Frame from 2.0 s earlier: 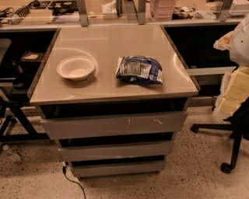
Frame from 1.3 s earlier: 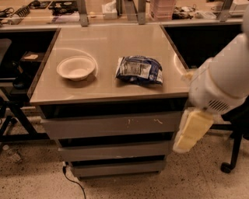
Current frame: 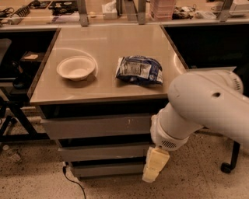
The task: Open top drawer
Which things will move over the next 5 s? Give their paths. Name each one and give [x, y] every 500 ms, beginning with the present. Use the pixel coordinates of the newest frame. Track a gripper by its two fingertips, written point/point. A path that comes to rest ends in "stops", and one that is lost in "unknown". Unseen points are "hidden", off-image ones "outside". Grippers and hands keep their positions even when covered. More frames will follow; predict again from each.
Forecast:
grey top drawer: [114, 111] [114, 111] [114, 111] [114, 111] [114, 111] [114, 111] [114, 111] [114, 111] [114, 113] [114, 118] [115, 125]
white robot gripper with yellow fingers: [147, 180]/[153, 119] [144, 177]/[150, 124] [143, 171]/[149, 123] [143, 164]/[149, 119] [144, 157]/[149, 115] [140, 152]/[147, 113] [139, 152]/[144, 113] [138, 154]/[142, 115] [139, 158]/[142, 118] [142, 167]/[146, 125] [147, 178]/[151, 131]

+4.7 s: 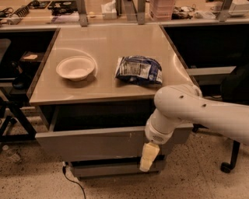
grey top drawer: [114, 119] [115, 126] [115, 131] [115, 134] [116, 134] [116, 134] [116, 134] [116, 137] [116, 142] [116, 145] [116, 149]
white robot gripper with yellow fingers: [144, 170]/[148, 127] [149, 182]/[152, 133] [154, 192]/[156, 139] [156, 197]/[157, 143] [153, 193]/[154, 139] [151, 189]/[153, 137] [155, 193]/[156, 140] [161, 197]/[160, 146] [167, 197]/[164, 153] [174, 197]/[169, 159] [181, 197]/[173, 165]

